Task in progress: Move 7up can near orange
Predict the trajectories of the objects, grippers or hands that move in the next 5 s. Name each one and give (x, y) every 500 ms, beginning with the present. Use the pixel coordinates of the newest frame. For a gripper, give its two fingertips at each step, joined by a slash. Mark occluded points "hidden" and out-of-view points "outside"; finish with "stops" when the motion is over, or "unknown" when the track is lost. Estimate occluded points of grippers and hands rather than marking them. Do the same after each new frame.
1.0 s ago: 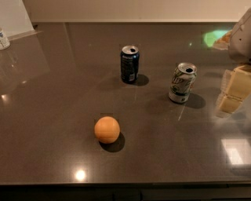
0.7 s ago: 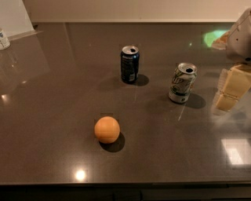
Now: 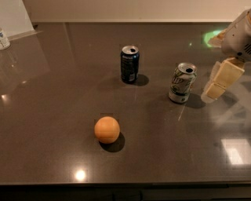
green and white 7up can: (182, 83) (182, 83) (182, 83) (182, 83) (182, 83) (179, 81) (169, 80) (158, 90) (147, 99) (143, 107) (141, 110)
robot gripper: (206, 100)/(209, 42) (199, 100)/(204, 49) (192, 101)/(198, 53) (187, 96)/(193, 58) (180, 87)/(184, 68) (176, 84)/(181, 66) (167, 82)/(172, 64) (157, 93)/(160, 73) (147, 104)/(148, 81) (143, 111)/(143, 88) (140, 115)/(140, 91)

